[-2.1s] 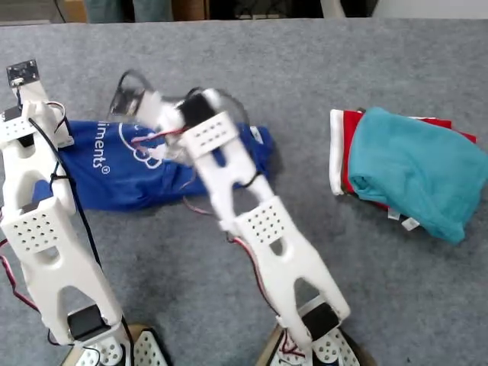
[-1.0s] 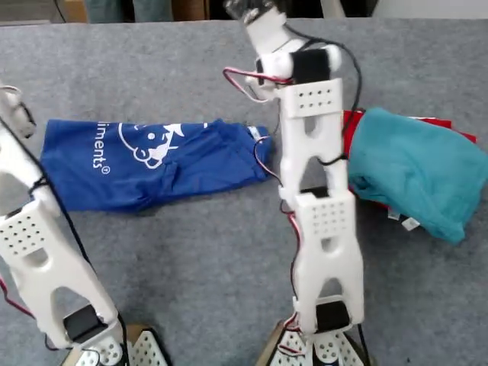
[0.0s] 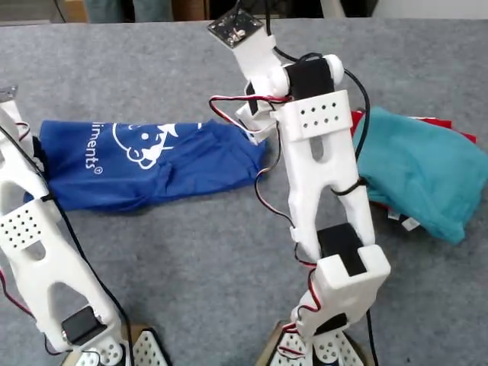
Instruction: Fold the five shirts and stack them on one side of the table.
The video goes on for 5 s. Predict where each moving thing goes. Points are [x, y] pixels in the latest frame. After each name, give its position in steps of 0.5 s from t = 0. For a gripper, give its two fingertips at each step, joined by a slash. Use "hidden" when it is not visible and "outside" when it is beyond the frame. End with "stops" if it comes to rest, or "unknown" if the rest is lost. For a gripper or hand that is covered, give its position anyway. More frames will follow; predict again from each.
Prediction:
blue shirt with white print: [143, 163] [87, 183] [90, 181] [114, 175] [138, 170] [148, 169] stops
left gripper: [37, 176]/[43, 174] outside [6, 175]/[10, 172] [83, 167]/[88, 165] [160, 158]/[165, 159] [186, 142]/[211, 144] [142, 147]/[170, 147] [76, 164]/[93, 162] [15, 179]/[21, 176] [26, 174]/[32, 171] [59, 168]/[65, 165]
right gripper: [259, 135]/[264, 131] [274, 118]/[277, 111] [318, 91]/[296, 55] [335, 88]/[317, 54] [353, 84]/[338, 52] [358, 85]/[344, 54] [312, 98]/[302, 74] [241, 118]/[238, 103] [179, 134]/[183, 129] [208, 111]/[212, 107] [216, 117]/[221, 113]

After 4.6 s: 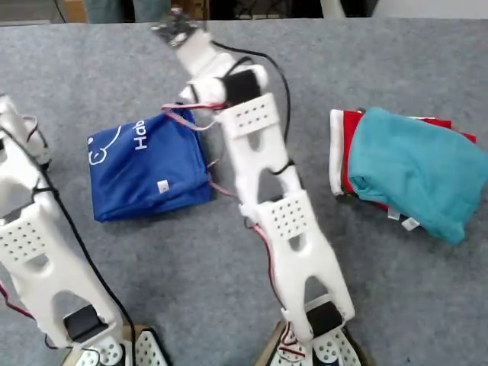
blue shirt with white print: [149, 168] [149, 167] [151, 167] [154, 167] [157, 168] [158, 168] [157, 168] [154, 165] [154, 162] [174, 142] [236, 138]
left gripper: [34, 171]/[40, 168] [65, 167]/[71, 165] [82, 165]/[88, 163] [83, 165]/[89, 163] [84, 165]/[90, 163] [57, 167]/[63, 165] [27, 169]/[32, 166] [17, 170]/[22, 167] stops
right gripper: [198, 108]/[203, 103] [220, 120]/[225, 116] [227, 134]/[232, 130] [217, 149]/[223, 144] [207, 164]/[213, 159] [196, 167]/[212, 162] [185, 168]/[213, 163] [172, 167]/[206, 164] [175, 166]/[191, 164] [197, 145]/[204, 144] [263, 142]/[269, 143]

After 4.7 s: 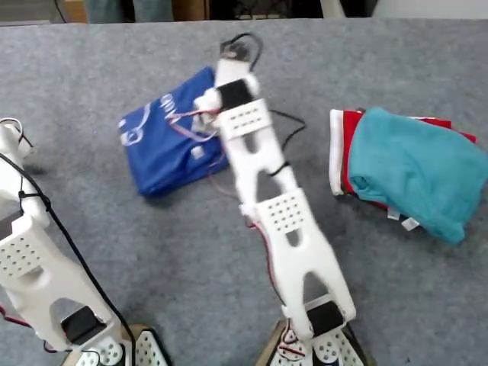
blue shirt with white print: [183, 132] [263, 141] [344, 150] [424, 159] [423, 172] stops
left gripper: [17, 170]/[22, 167] [20, 169]/[25, 165] [23, 167]/[29, 164] [27, 165]/[32, 162] [46, 165]/[52, 162] [73, 187]/[79, 185] [98, 248]/[104, 248] [109, 273]/[114, 273] stops
right gripper: [206, 134]/[213, 134] [292, 146]/[298, 148] [378, 159]/[383, 162] [464, 171]/[468, 175] [468, 177]/[466, 193] [436, 191]/[434, 199] [330, 237]/[320, 216] [307, 252]/[289, 230] [306, 258]/[297, 248] stops

